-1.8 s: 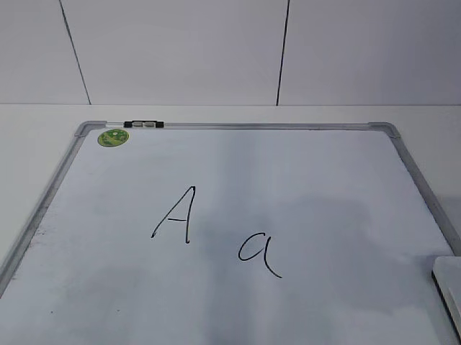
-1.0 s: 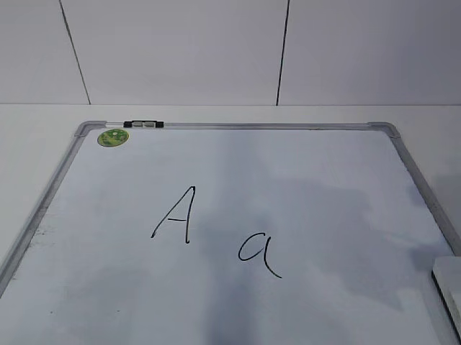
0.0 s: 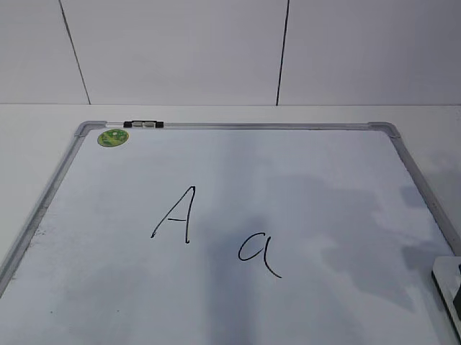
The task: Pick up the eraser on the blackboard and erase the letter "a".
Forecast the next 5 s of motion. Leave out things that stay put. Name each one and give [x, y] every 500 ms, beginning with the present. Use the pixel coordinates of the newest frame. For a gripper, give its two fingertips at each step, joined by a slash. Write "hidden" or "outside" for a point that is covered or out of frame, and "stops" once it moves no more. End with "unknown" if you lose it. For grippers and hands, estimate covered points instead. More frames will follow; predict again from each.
white board eraser: [460, 300] [460, 300] [460, 300] [460, 300] [460, 300] [460, 300] [460, 300] [460, 299] [457, 284] [450, 261] [443, 241]
right gripper: [460, 318]/[460, 309] [456, 314]/[460, 306] [452, 321]/[460, 313] [449, 328]/[460, 320] [450, 329]/[460, 321] [451, 329]/[460, 321] [452, 329]/[460, 321] [451, 327]/[460, 319] [443, 309]/[460, 298] [432, 281]/[460, 265] [421, 255]/[460, 236]

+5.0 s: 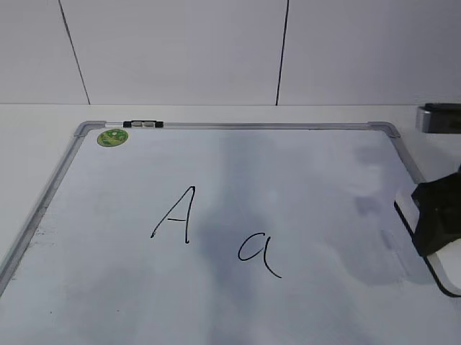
white board eraser: [444, 241] [435, 238] [427, 236] [422, 234] [423, 235] [421, 236] [420, 237] [419, 239] [418, 240] [418, 240] [416, 245]
left gripper: outside outside outside outside outside outside outside outside [15, 227]/[35, 222] [20, 227]/[35, 225] [24, 228]/[35, 226]
right gripper: [421, 255]/[460, 236] [413, 254]/[460, 233] [405, 252]/[460, 230] [401, 252]/[460, 229] [402, 253]/[460, 230] [400, 254]/[460, 231] [399, 255]/[460, 232] [398, 256]/[460, 233] [397, 257]/[460, 234] [397, 257]/[460, 234] [393, 263]/[458, 240]

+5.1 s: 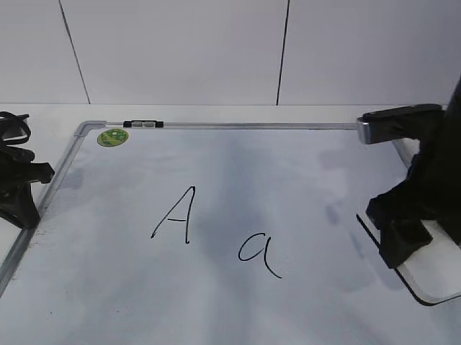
white board eraser: [415, 249] [364, 232] [326, 236] [305, 232] [302, 236] [280, 248] [259, 259] [262, 259] [283, 251] [308, 223] [332, 161]
right gripper: [390, 267]/[457, 244] [339, 250]/[396, 222] [301, 249]/[352, 224] [282, 246]/[330, 222] [280, 250]/[327, 226] [259, 262]/[306, 235] [241, 280]/[287, 247] [245, 281]/[291, 248] [263, 269]/[310, 239] [285, 239]/[332, 213] [305, 178]/[359, 155]

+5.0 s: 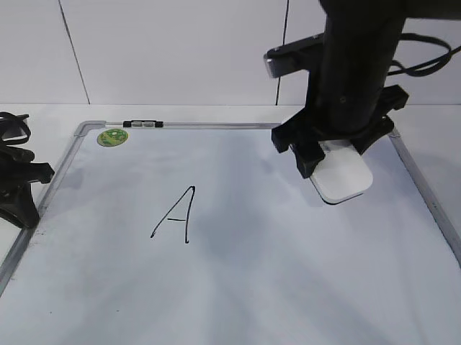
white board eraser: [332, 161] [396, 94] [460, 92] [457, 131] [454, 170] [427, 180] [419, 201] [414, 196] [410, 193] [413, 198] [416, 199]
right gripper: [305, 178]/[359, 155] [366, 113]/[429, 92] [439, 115]/[460, 99] [434, 146]/[460, 136] [429, 178]/[460, 172] [402, 190]/[459, 184] [395, 211]/[447, 205] [390, 206]/[441, 200] [386, 202]/[437, 197] [388, 208]/[440, 202] [392, 208]/[444, 203]

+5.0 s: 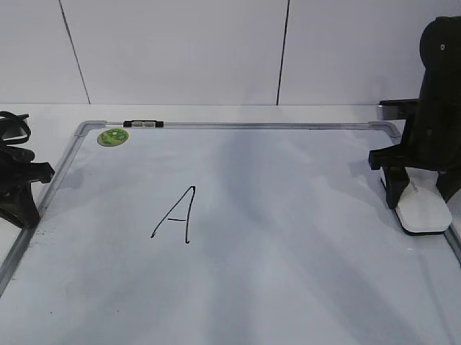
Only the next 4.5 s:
left gripper: [24, 228]/[35, 226] [24, 228]/[35, 226] [24, 228]/[35, 226] [24, 228]/[35, 226] [18, 210]/[27, 208] [8, 182]/[15, 180] [0, 161]/[7, 159] outside outside outside
right gripper: [392, 208]/[444, 203] [390, 208]/[443, 204] [392, 190]/[438, 188] [395, 167]/[439, 167] [403, 142]/[446, 142] [413, 118]/[455, 119] [421, 101]/[460, 101] outside outside outside

